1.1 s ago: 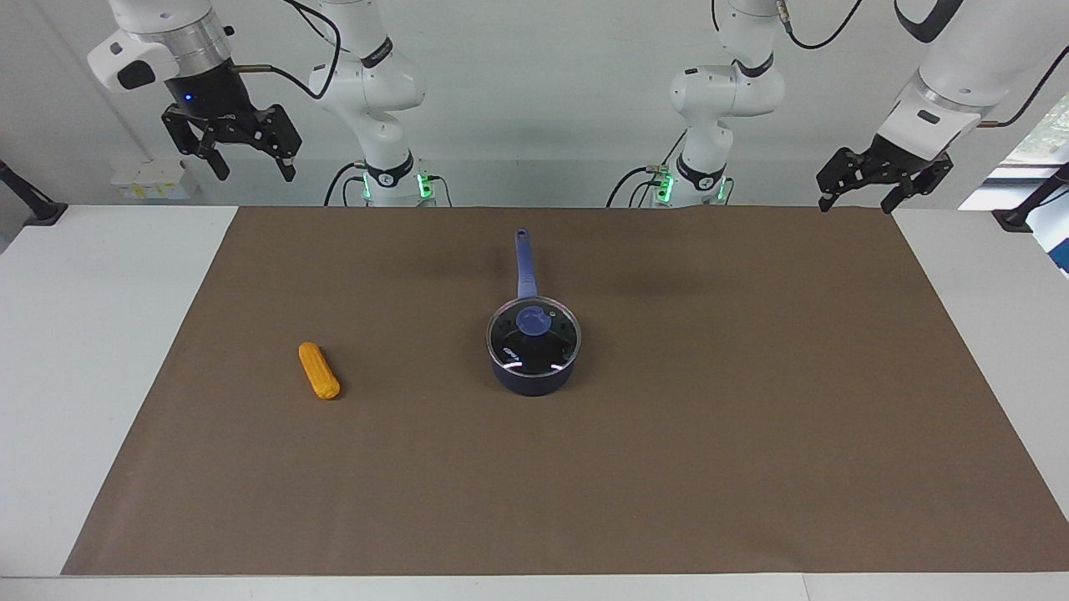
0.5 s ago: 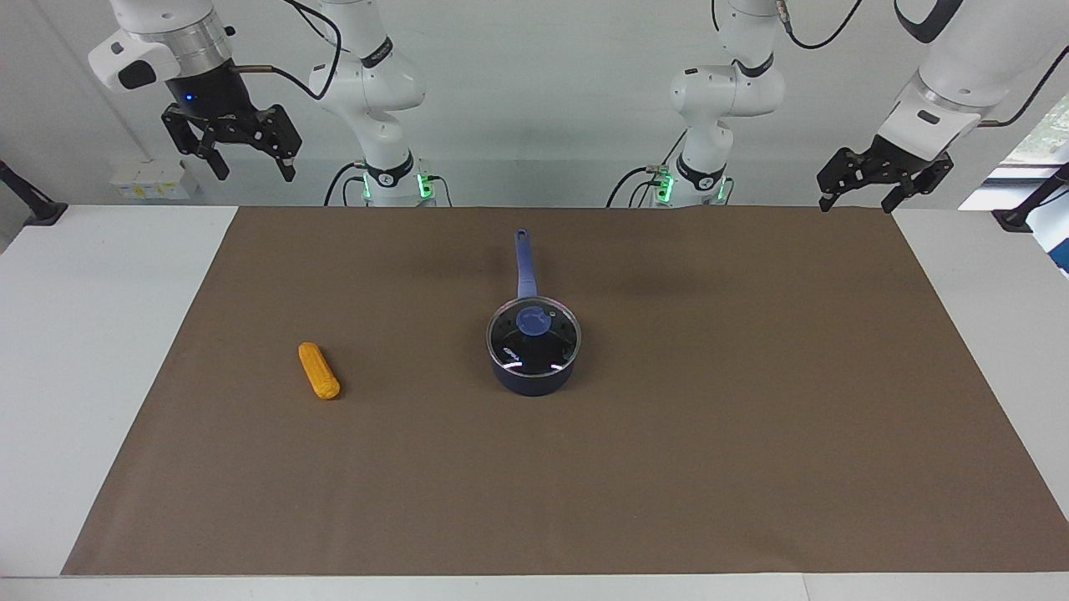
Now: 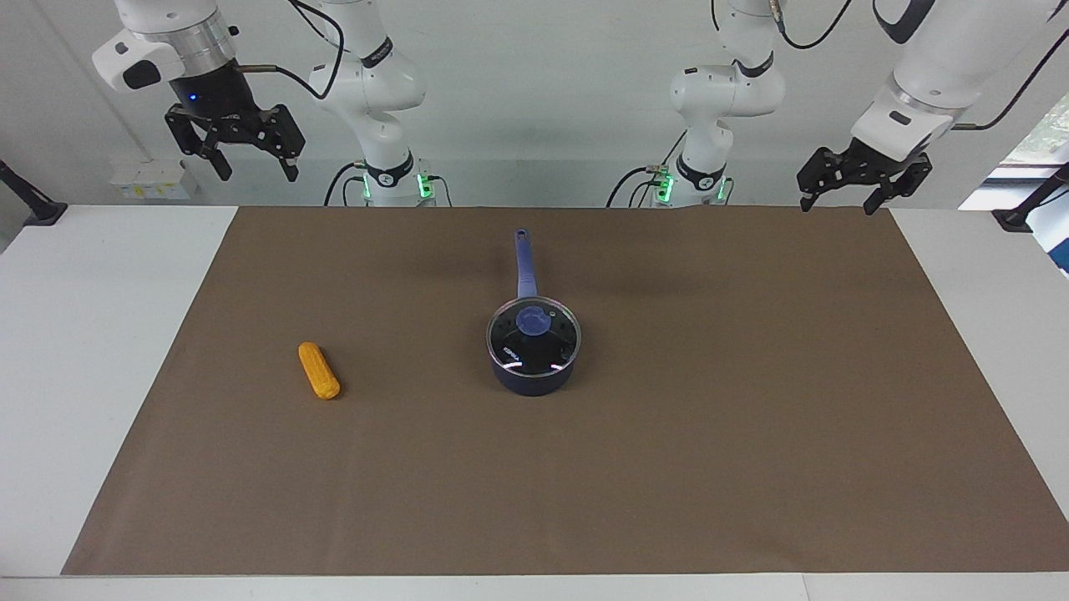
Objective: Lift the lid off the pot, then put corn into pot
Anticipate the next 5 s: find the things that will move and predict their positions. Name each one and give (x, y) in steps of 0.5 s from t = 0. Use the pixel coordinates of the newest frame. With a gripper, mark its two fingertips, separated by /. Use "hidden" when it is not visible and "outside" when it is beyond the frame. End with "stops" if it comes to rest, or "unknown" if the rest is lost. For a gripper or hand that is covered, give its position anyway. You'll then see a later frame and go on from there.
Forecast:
yellow corn cob: (319, 371) (319, 371) (319, 371) (319, 371) (319, 371) (319, 371) (315, 373) (305, 365) (374, 346) (461, 336) (520, 337)
glass lid with blue knob: (533, 336) (533, 336) (533, 336) (533, 336) (533, 336) (533, 336) (531, 337) (543, 331) (643, 338) (715, 337) (757, 342)
robot's left gripper: (806, 207)/(865, 209) (710, 234)/(768, 237) (626, 266)/(681, 269) (550, 303)/(600, 305) (509, 308)/(558, 310) (505, 316)/(551, 318) (514, 321)/(547, 322) (523, 312)/(557, 311) (624, 321)/(659, 315) (703, 324)/(736, 320) (749, 327)/(781, 327)
robot's right gripper: (229, 176)/(291, 178) (232, 191)/(294, 191) (257, 316)/(316, 300) (286, 385)/(334, 358) (300, 401)/(341, 372) (293, 398)/(333, 370) (310, 391)/(326, 380) (298, 379)/(317, 370) (362, 355)/(382, 350) (455, 340)/(476, 338) (514, 348)/(533, 346)

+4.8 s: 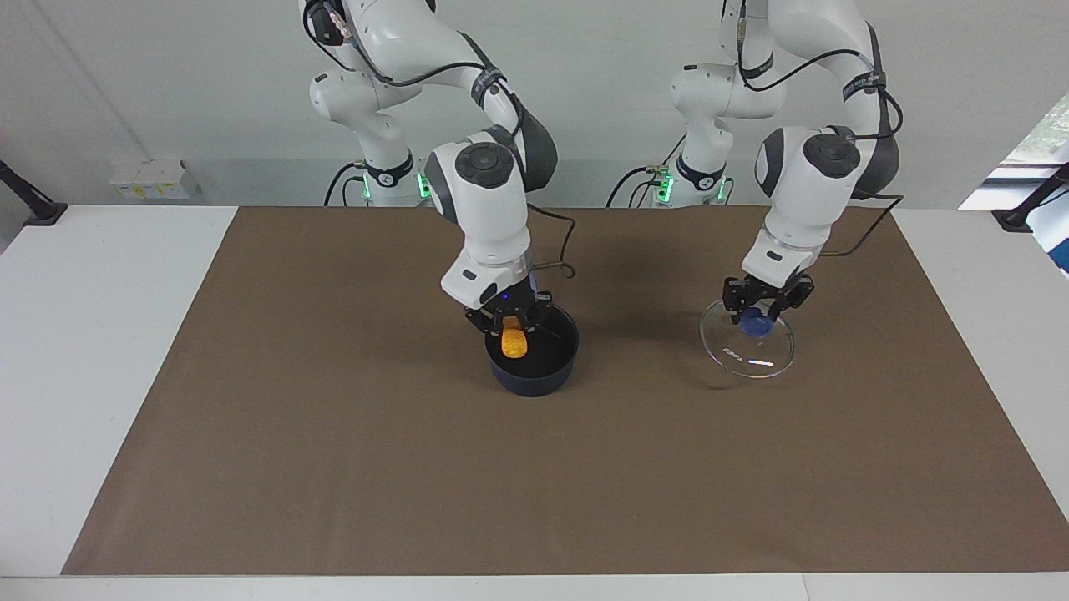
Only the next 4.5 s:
yellow corn cob: (513, 332) (526, 341) (529, 345) (528, 351) stops
glass lid with blue knob: (747, 337) (767, 346) stops
robot's left gripper: (735, 321)/(768, 319) (758, 332)/(789, 331) (757, 335)/(803, 334) (789, 313)/(841, 310) (819, 260)/(877, 257) (829, 237)/(889, 236) (833, 240)/(893, 241) (833, 235)/(893, 236) (830, 227)/(890, 228) (830, 225)/(889, 227)
robot's right gripper: (501, 341)/(521, 339) (517, 349)/(536, 347) (521, 356)/(539, 353) (516, 356)/(545, 353) (483, 342)/(533, 338) (377, 307)/(434, 305) (287, 251)/(347, 253) (241, 202)/(303, 202) (213, 198)/(276, 198) (216, 198)/(279, 198)

